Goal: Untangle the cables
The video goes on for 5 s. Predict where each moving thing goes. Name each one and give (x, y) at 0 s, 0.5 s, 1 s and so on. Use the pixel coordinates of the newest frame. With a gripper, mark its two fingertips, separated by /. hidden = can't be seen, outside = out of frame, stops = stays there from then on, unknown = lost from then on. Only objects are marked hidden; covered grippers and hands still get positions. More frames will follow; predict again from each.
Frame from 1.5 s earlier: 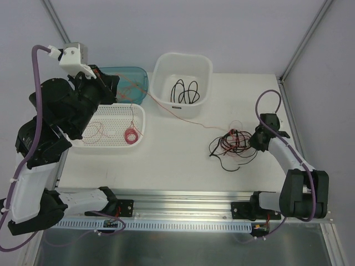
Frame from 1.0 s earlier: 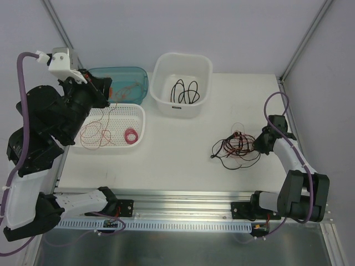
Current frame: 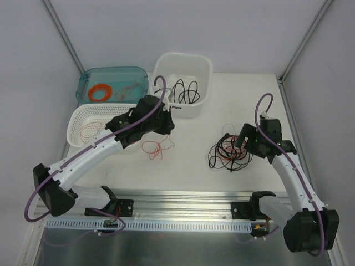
thin orange wire: (158, 147) (156, 154) (155, 160) (161, 144) (167, 128) (173, 111) (140, 83) (133, 85) (129, 91) stops
robot's left gripper: (173, 125)/(174, 125) (163, 150)/(167, 150) (148, 155)/(167, 152) (151, 158)/(163, 156) (159, 157)/(159, 157) (167, 112)/(168, 112) (133, 75)/(133, 75) (122, 80)/(126, 78) (115, 85)/(131, 77) (129, 104)/(148, 100) (139, 144)/(157, 144)
robot's right gripper: (235, 144)/(251, 151) (230, 148)/(246, 154) (228, 151)/(244, 156) (227, 152)/(242, 157) (227, 153)/(242, 158) (227, 154)/(244, 158) (227, 154)/(244, 157) (227, 154)/(244, 157) (229, 154)/(247, 158) (227, 149)/(244, 154) (233, 143)/(246, 145)

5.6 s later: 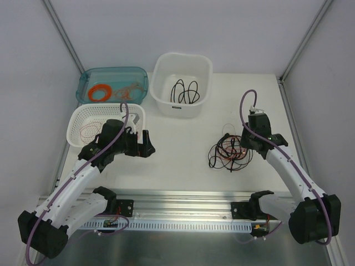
black cable bundle: (230, 152) (229, 150) (225, 152) (210, 151) (204, 151) (204, 151) (204, 151) (204, 151) (208, 149) (224, 149) (234, 151)
thin pink wire: (231, 144) (232, 133) (230, 111) (202, 124) (171, 151) (168, 154) (168, 154) (169, 152) (174, 133) (165, 122) (155, 120)
thin pink wire: (232, 150) (231, 147) (229, 144) (212, 147) (201, 146) (200, 146) (200, 146) (199, 146) (197, 147) (203, 146) (216, 142)
robot's left gripper: (138, 147)/(155, 149) (137, 148)/(154, 152) (137, 147)/(154, 151) (136, 147)/(154, 151) (139, 149)/(156, 151) (153, 153)/(168, 154) (172, 140)/(182, 142) (175, 140)/(176, 140) (162, 102)/(163, 102) (125, 74)/(126, 74) (122, 74)/(122, 74)
robot's right gripper: (242, 142)/(242, 142) (243, 112)/(243, 112) (236, 83)/(236, 83) (207, 95)/(207, 94) (194, 145)/(207, 142) (204, 148)/(221, 147) (204, 148)/(221, 150) (202, 150)/(218, 153) (215, 149)/(222, 151) (251, 153)/(255, 156) (252, 151)/(258, 157)

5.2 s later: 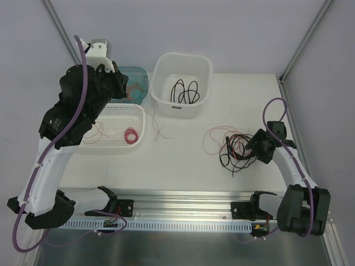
black cable bundle: (239, 152) (239, 152) (239, 152) (239, 152) (238, 152) (236, 153) (228, 154) (224, 154) (226, 154) (225, 154) (220, 157)
thin pink wire: (151, 119) (125, 120) (108, 125) (101, 132) (97, 133) stops
thin pink wire: (221, 141) (221, 141) (221, 141) (221, 141) (220, 141) (220, 141) (215, 140) (212, 140) (213, 140) (210, 140) (201, 144)
robot's left gripper: (126, 76)/(127, 76) (108, 67)/(109, 66) (84, 86)/(84, 86) (66, 96)/(67, 96) (76, 115)/(83, 111) (98, 124)/(115, 114) (138, 131)/(156, 129) (162, 133)/(181, 136) (178, 129)/(194, 133) (160, 147)/(177, 150) (156, 150)/(173, 152)
robot's right gripper: (247, 148)/(258, 157) (240, 145)/(256, 154) (237, 147)/(252, 155) (236, 148)/(252, 155) (235, 148)/(251, 155) (228, 152)/(243, 157) (203, 166)/(210, 164) (216, 159)/(226, 158) (220, 145)/(235, 150) (214, 139)/(226, 146) (205, 152)/(205, 152)

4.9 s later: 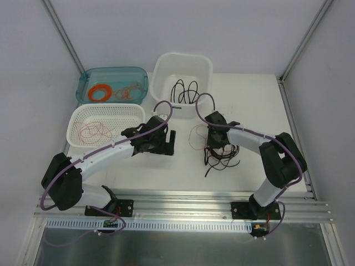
black cable bundle: (221, 156) (215, 164) (215, 166) (215, 166) (222, 166) (227, 164) (230, 164) (230, 164) (230, 164) (230, 164) (224, 162)
thin pink wire: (203, 140) (195, 161) (195, 162) (196, 162) (194, 158) (191, 145) (201, 143) (202, 143) (202, 143) (202, 144) (199, 146)
robot's left gripper: (156, 149)/(173, 152) (158, 152)/(174, 153) (173, 155)/(185, 158) (180, 158)/(182, 158) (174, 152)/(175, 152) (151, 111)/(151, 111) (129, 90)/(131, 90) (170, 132)/(188, 135) (181, 145)/(195, 148) (181, 145)/(190, 145) (180, 145)/(180, 145)
robot's right gripper: (210, 147)/(211, 147) (206, 162)/(207, 162) (206, 165)/(206, 165) (205, 165)/(206, 165) (211, 162)/(211, 162) (219, 160)/(219, 160) (219, 160)/(226, 161) (221, 147)/(237, 149) (225, 147)/(244, 149) (226, 151)/(245, 153) (225, 154)/(244, 156)

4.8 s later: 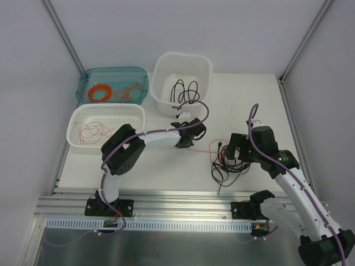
black cable bundle: (230, 164) (213, 159) (182, 146) (169, 143) (163, 141) (163, 141) (163, 142) (164, 142) (200, 140) (210, 140) (211, 140)
thin pink wire: (202, 145) (191, 150) (175, 131) (165, 111) (156, 94) (148, 90) (136, 108) (123, 126) (142, 125) (145, 128) (146, 129)
robot's left gripper: (183, 145)/(183, 145) (161, 141)/(162, 141) (156, 105)/(157, 105) (151, 68)/(152, 68) (150, 44)/(151, 44) (101, 25)/(102, 25) (78, 55)/(79, 55) (64, 93)/(64, 92) (50, 97)/(50, 97) (55, 106)/(56, 105) (71, 124)/(89, 111)
robot's right gripper: (226, 153)/(245, 155) (224, 155)/(243, 157) (221, 155)/(239, 158) (219, 155)/(237, 157) (211, 156)/(228, 157) (196, 151)/(212, 151) (175, 142)/(191, 140) (185, 142)/(189, 142) (231, 144)/(232, 144) (241, 145)/(244, 146) (225, 142)/(242, 144)

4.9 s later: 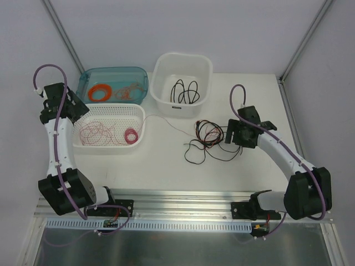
black cable bundle: (211, 140) (211, 140) (211, 140) (211, 140) (211, 140) (211, 140) (196, 140) (184, 140) stops
thin pink wire: (146, 129) (146, 129) (146, 129) (146, 129) (146, 129) (146, 129) (145, 125) (143, 119) (126, 118) (107, 123) (99, 130)
robot's left gripper: (67, 124)/(84, 112) (130, 125)/(150, 122) (167, 134)/(182, 132) (180, 141)/(188, 135) (186, 139)/(192, 133) (189, 137)/(190, 136) (181, 131)/(182, 130) (185, 97)/(186, 97) (157, 69)/(158, 69) (78, 47)/(79, 47) (79, 96)/(79, 96)
robot's right gripper: (227, 142)/(243, 145) (215, 144)/(232, 142) (212, 149)/(228, 145) (215, 153)/(231, 149) (216, 155)/(232, 150) (216, 155)/(233, 151) (216, 156)/(233, 152) (215, 154)/(231, 152) (214, 154)/(230, 152) (213, 154)/(229, 152) (212, 155)/(227, 153)

